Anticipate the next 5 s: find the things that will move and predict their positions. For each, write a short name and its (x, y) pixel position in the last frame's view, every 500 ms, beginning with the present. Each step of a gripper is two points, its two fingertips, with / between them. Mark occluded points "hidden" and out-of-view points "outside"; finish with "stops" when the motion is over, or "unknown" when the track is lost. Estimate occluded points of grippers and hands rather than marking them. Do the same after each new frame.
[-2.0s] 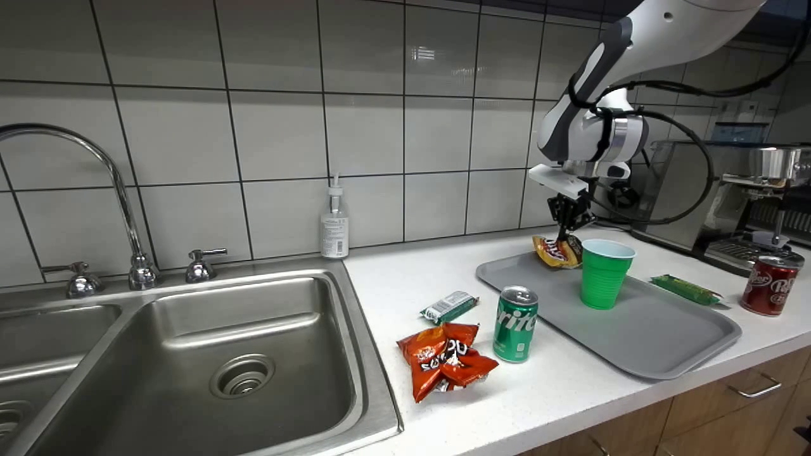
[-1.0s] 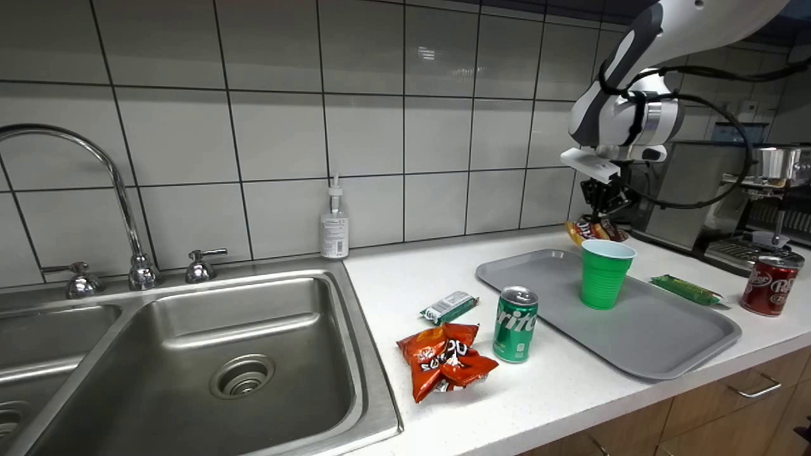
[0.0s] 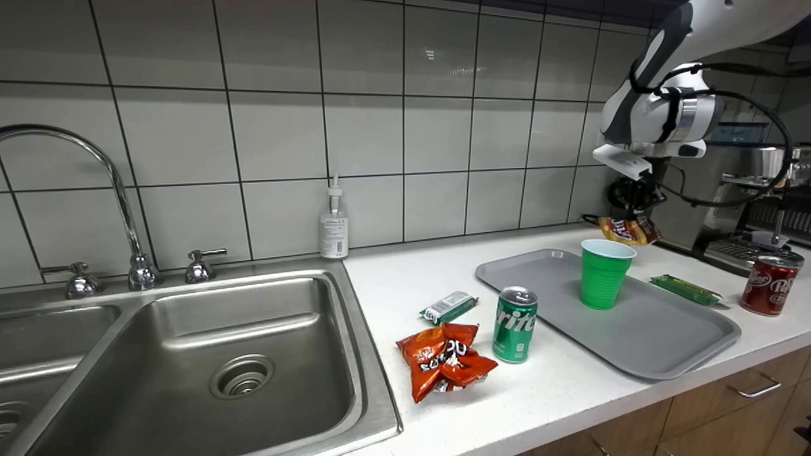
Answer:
yellow and brown chip bag: (627, 231) (622, 253) stops
gripper: (632, 220)/(632, 220) (640, 224)/(623, 214) (629, 227)/(601, 211) (622, 227)/(590, 213) (639, 229)/(600, 217) (683, 241)/(635, 229) (709, 249)/(656, 238) (710, 249)/(656, 238) (712, 253)/(658, 243) (728, 256)/(672, 249) (735, 264)/(682, 260)

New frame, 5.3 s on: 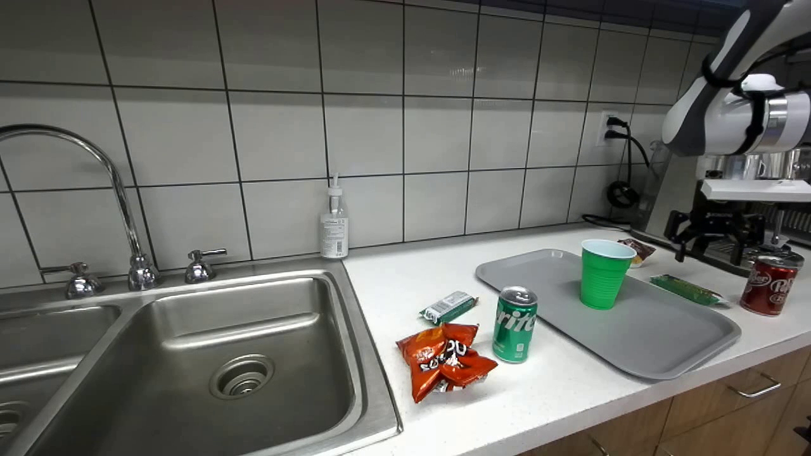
gripper: (733, 264)/(683, 262) (727, 265)/(680, 266) (723, 267)/(678, 269) (723, 272)/(679, 275) (720, 278)/(678, 282) (718, 281)/(676, 286) (715, 280)/(673, 285) (714, 281)/(673, 286) (710, 284)/(670, 289) (710, 284)/(673, 290) (702, 289)/(682, 293)

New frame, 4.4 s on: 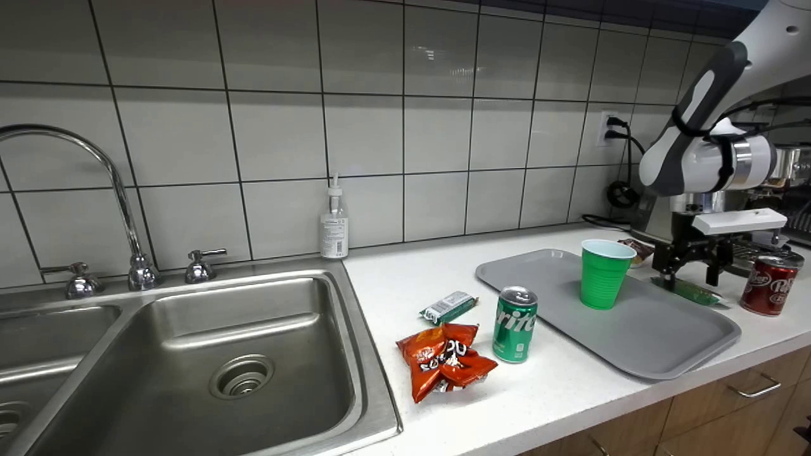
long green snack bar: (687, 290) (689, 291) (692, 291) (686, 282) (682, 282) (681, 292) (678, 299) (675, 307) stops
gripper: (710, 284)/(673, 290) (704, 288)/(680, 293) (699, 290)/(685, 293) (691, 283)/(678, 286) (690, 280)/(677, 284) (688, 296)/(675, 299) (685, 299)/(673, 302) (679, 307)/(667, 310) (686, 303)/(660, 309) (687, 289)/(657, 295) (690, 272)/(660, 278)

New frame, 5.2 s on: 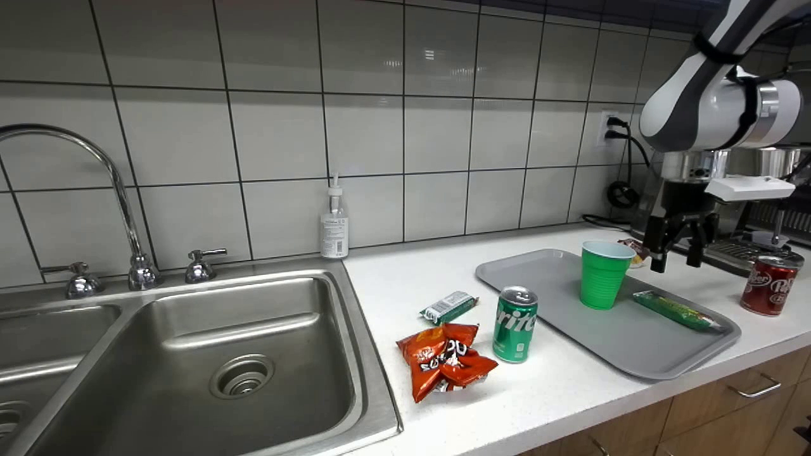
green plastic cup: (604, 272) (604, 272) (604, 272) (605, 273) (612, 274) (628, 276) stops
gripper: (691, 266)/(661, 272) (685, 253)/(655, 259) (662, 245)/(635, 252) (640, 249)/(618, 258) (622, 258)/(605, 269) (608, 259)/(593, 269) (604, 250)/(589, 260) (605, 250)/(590, 259) (586, 252)/(572, 263) (554, 259)/(541, 269) (542, 264)/(528, 275)

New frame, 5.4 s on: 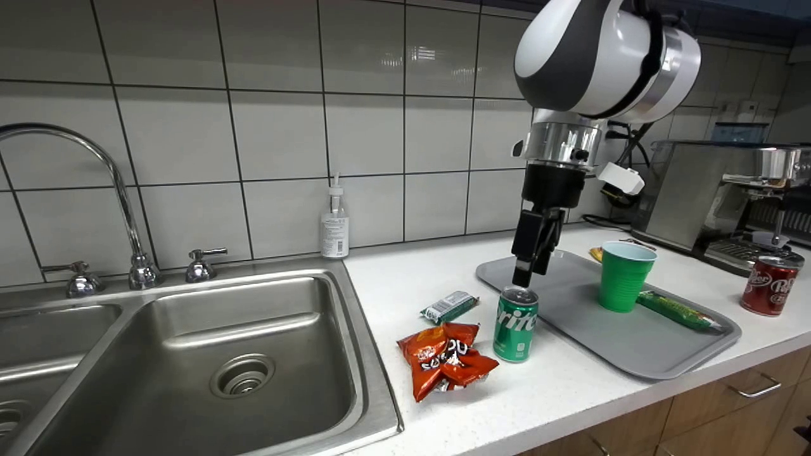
green Sprite can: (514, 324) (514, 324) (514, 324) (514, 324) (514, 323) (514, 320) (517, 307) (525, 283) (537, 265) (556, 260) (578, 265)
gripper: (536, 273)/(523, 286) (532, 282)/(519, 297) (526, 291)/(513, 307) (525, 301)/(512, 319) (524, 308)/(514, 322) (523, 306)/(513, 319) (519, 290)/(509, 303) (526, 266)/(515, 276) (546, 252)/(534, 261) (564, 249)/(552, 257) (587, 253)/(575, 262)

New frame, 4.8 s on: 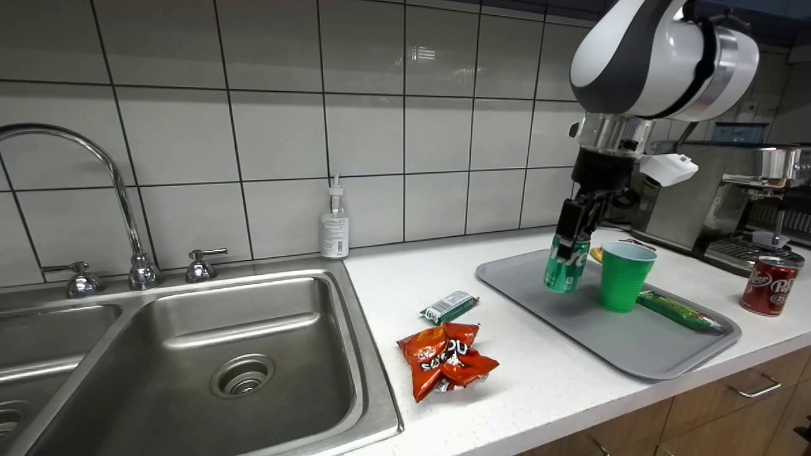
green Sprite can: (568, 260) (591, 273) (608, 286) (620, 296) (628, 304) (633, 310) (634, 315) stops
gripper: (577, 249)/(565, 258) (601, 262)/(588, 272) (618, 275)/(605, 286) (630, 285)/(617, 296) (640, 290)/(626, 301) (644, 295)/(629, 305) (648, 290)/(627, 305) (640, 278)/(619, 293) (616, 260)/(596, 276) (586, 255)/(567, 270) (581, 257)/(561, 272)

